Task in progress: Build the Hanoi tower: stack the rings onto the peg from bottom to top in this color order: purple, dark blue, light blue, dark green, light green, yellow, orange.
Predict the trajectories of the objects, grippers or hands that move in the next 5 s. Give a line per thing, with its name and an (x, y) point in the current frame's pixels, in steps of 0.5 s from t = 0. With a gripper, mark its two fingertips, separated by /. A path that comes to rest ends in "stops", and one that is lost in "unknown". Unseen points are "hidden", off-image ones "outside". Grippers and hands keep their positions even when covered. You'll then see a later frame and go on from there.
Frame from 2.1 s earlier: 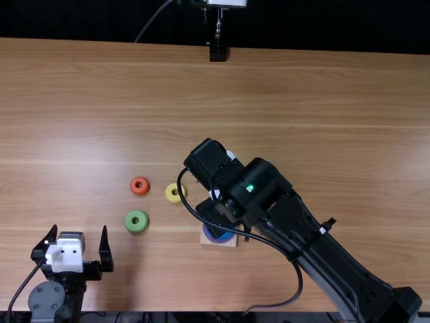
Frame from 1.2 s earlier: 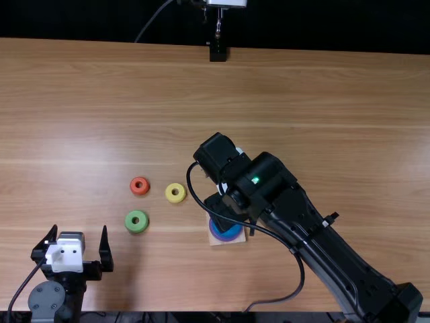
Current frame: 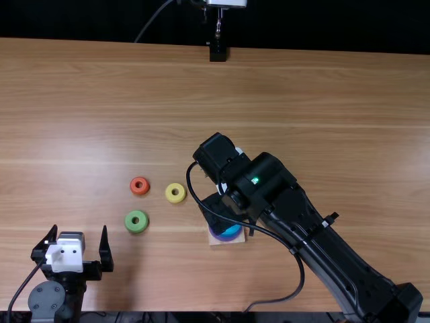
robot's right gripper: (213, 216)/(248, 196) (201, 184)/(241, 165) (226, 154)/(269, 154) (232, 172)/(273, 174) (238, 185)/(277, 182) (242, 184)/(280, 182) (241, 185)/(279, 183) (243, 188)/(280, 187) (245, 188)/(283, 188) (247, 190)/(281, 190) (252, 185)/(275, 185)

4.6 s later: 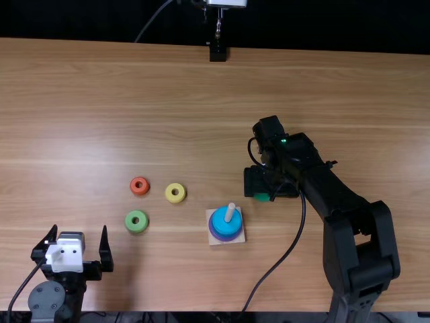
dark green ring: (264, 190) (267, 182) (268, 178) hidden hidden hidden hidden hidden hidden hidden hidden
robot's right gripper: (249, 190)/(279, 190) (253, 185)/(276, 185) (243, 180)/(269, 175) (235, 182)/(262, 171) (220, 203)/(246, 187) (221, 211)/(246, 195) (221, 212)/(246, 196) (217, 216)/(241, 199) (217, 222)/(241, 205) (215, 219)/(239, 202) (213, 214)/(237, 197)

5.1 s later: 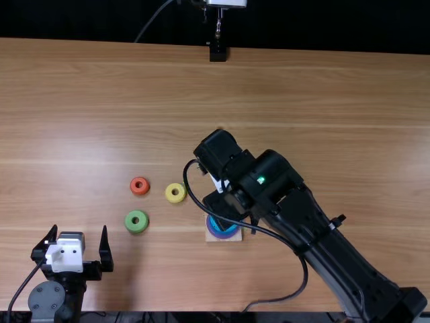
robot's right gripper: (216, 211)/(241, 194) (219, 208)/(244, 192) (218, 209)/(242, 193) (216, 209)/(240, 193) (214, 210)/(241, 192) (208, 209)/(243, 187) (226, 140)/(269, 127) (288, 134)/(336, 126) (334, 176)/(382, 179) (340, 199)/(390, 205) (329, 215)/(375, 221)

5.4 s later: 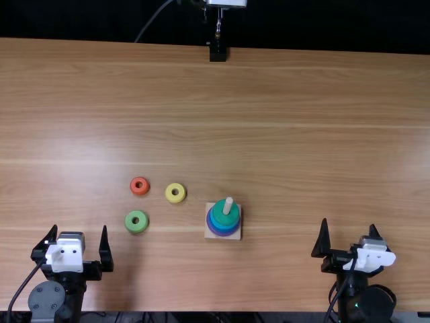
robot's left gripper: (60, 226)/(106, 227) (60, 226)/(106, 227) (60, 226)/(106, 227) (66, 223)/(112, 226) (66, 199)/(115, 207) (81, 224)/(125, 230) (80, 227)/(124, 231) (98, 194)/(140, 201) (106, 204)/(146, 210) (111, 215)/(150, 222) (113, 214)/(152, 222)

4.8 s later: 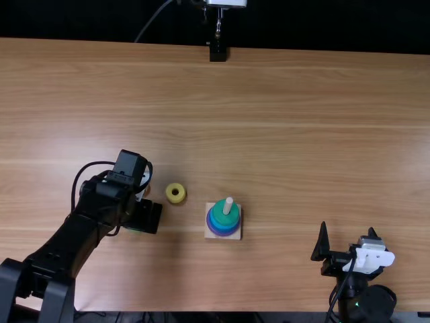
robot's left gripper: (113, 214)/(152, 221) (112, 218)/(151, 225) (111, 223)/(149, 231) (113, 223)/(148, 229) (123, 214)/(145, 218) (121, 220)/(143, 223) (115, 215)/(139, 217) (110, 195)/(137, 196) (134, 185)/(161, 189) (175, 183)/(202, 191) (202, 190)/(229, 198)

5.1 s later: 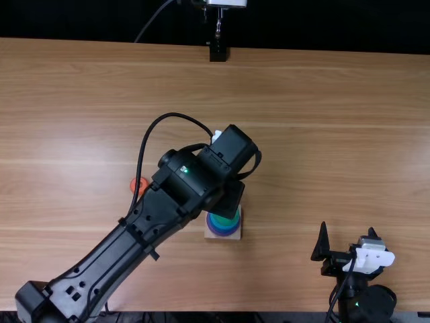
robot's left gripper: (205, 191)/(231, 200) (214, 192)/(240, 201) (218, 193)/(244, 202) (216, 194)/(245, 204) (211, 191)/(250, 205) (178, 169)/(222, 176) (147, 176)/(191, 182) (148, 179)/(189, 185) (150, 184)/(189, 190) (151, 187)/(189, 193) (154, 188)/(192, 194)

